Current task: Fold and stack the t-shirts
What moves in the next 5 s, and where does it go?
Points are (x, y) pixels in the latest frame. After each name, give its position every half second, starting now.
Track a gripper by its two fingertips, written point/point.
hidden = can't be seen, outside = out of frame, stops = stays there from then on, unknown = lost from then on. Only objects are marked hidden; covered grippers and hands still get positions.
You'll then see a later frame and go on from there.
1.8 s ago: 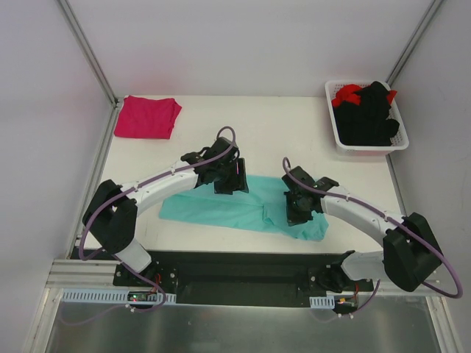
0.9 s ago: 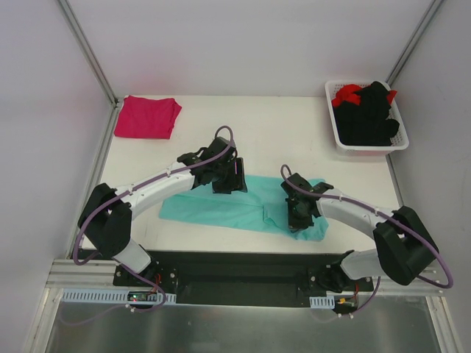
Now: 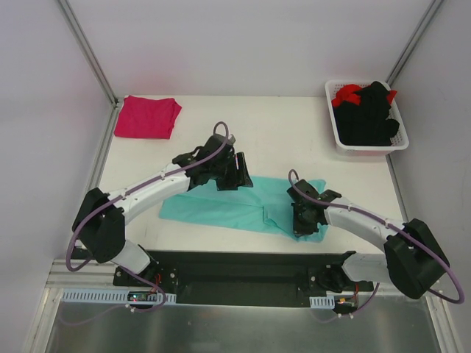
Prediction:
teal t-shirt: (245, 202) (240, 201) (238, 200) (238, 200) (238, 200) (238, 200) (237, 200) (237, 200) stops
robot's left gripper: (239, 188)/(253, 185) (257, 196)/(267, 190) (262, 197)/(271, 192) (259, 209)/(259, 209) (264, 204)/(265, 203) (259, 222)/(259, 222) (248, 227)/(249, 227) (256, 207)/(257, 207) (259, 213)/(259, 213) (250, 222)/(250, 222) (255, 201)/(256, 200)
robot's right gripper: (297, 234)/(297, 234) (292, 232)/(292, 232) (289, 231)/(289, 231) stops

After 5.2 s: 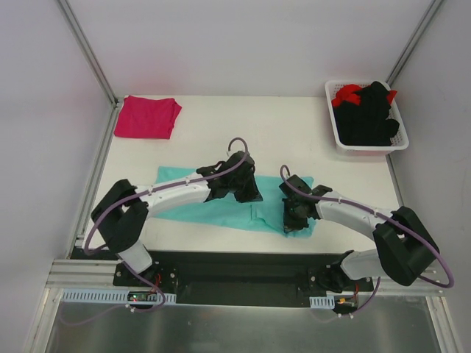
robot's left gripper: (262, 199)/(263, 199) (255, 216)/(256, 216) (240, 228)/(240, 228) (236, 224)/(236, 223) (236, 214)/(245, 213) (235, 217)/(251, 217) (234, 218)/(249, 219) stops
robot's right gripper: (286, 230)/(286, 230) (285, 230)/(285, 230) (283, 230)/(283, 230) (281, 230)/(286, 230) (278, 214)/(294, 214) (290, 216)/(307, 216) (292, 218)/(309, 218) (296, 220)/(312, 221) (295, 225)/(310, 225) (293, 226)/(308, 226) (296, 226)/(311, 226)

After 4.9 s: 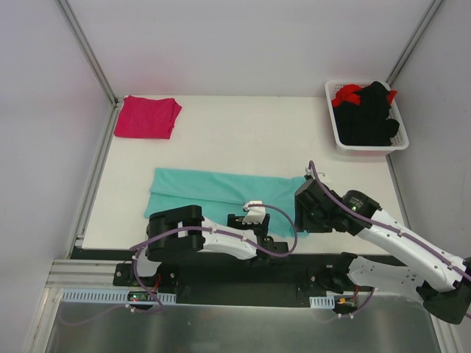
robot's left gripper: (231, 219)/(252, 219) (224, 218)/(246, 218) (219, 218)/(241, 217) (214, 217)/(236, 214) (212, 217)/(234, 213) (214, 216)/(236, 212) (215, 216)/(238, 212) (215, 216)/(238, 213) (213, 216)/(236, 213) (224, 218)/(249, 214) (225, 219)/(250, 214)
robot's right gripper: (296, 226)/(311, 226) (297, 226)/(311, 226) (295, 227)/(310, 227) (291, 237)/(296, 237) (289, 232)/(289, 232) (294, 214)/(294, 214) (289, 216)/(289, 216) (288, 208)/(288, 208) (289, 213)/(289, 213) (285, 209)/(285, 209) (285, 208)/(285, 208)

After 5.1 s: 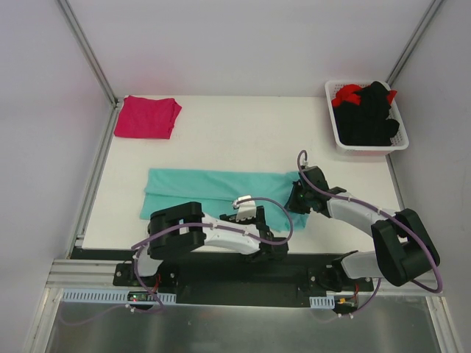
robot's left gripper: (226, 218)/(250, 213) (233, 218)/(257, 214) (221, 218)/(244, 213) (220, 218)/(243, 212) (217, 222)/(241, 216) (207, 228)/(234, 222) (217, 212)/(244, 205) (228, 202)/(256, 194) (180, 184)/(209, 181) (174, 189)/(202, 188) (170, 187)/(198, 184)
robot's right gripper: (285, 208)/(285, 208) (285, 209)/(285, 209) (288, 212)/(288, 212) (289, 213)/(289, 213) (289, 212)/(289, 212) (290, 210)/(290, 210) (289, 206)/(292, 207) (286, 195)/(291, 195) (266, 203)/(270, 203) (252, 207)/(252, 207) (248, 206)/(248, 206)

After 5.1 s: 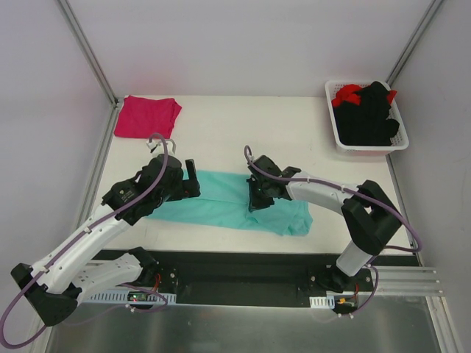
robot's right gripper: (250, 209)/(250, 209) (251, 213)/(251, 213) (244, 210)/(244, 210) (257, 204)/(257, 204) (259, 212)/(259, 212) (257, 215)/(257, 215) (253, 206)/(253, 206) (258, 215)/(258, 215) (260, 219)/(260, 219) (256, 203)/(256, 203) (254, 206)/(254, 206)

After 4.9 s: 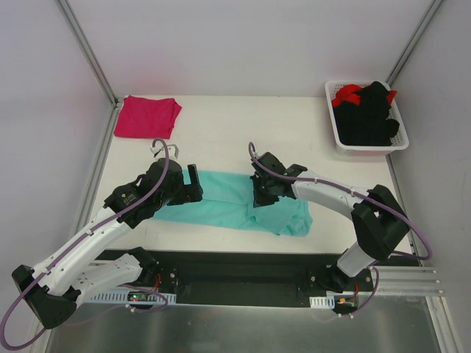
robot's left gripper: (175, 192)/(201, 189) (175, 192)/(201, 189) (175, 194)/(202, 192) (193, 198)/(217, 196) (207, 199)/(230, 198) (212, 199)/(235, 199) (221, 191)/(243, 191) (231, 204)/(248, 202) (242, 197)/(251, 195) (253, 204)/(257, 203) (251, 211)/(253, 210)
robot's right gripper: (254, 205)/(254, 205) (254, 216)/(254, 216) (249, 214)/(249, 214) (260, 209)/(262, 209) (272, 227)/(282, 226) (279, 232)/(288, 232) (280, 233)/(288, 233) stops

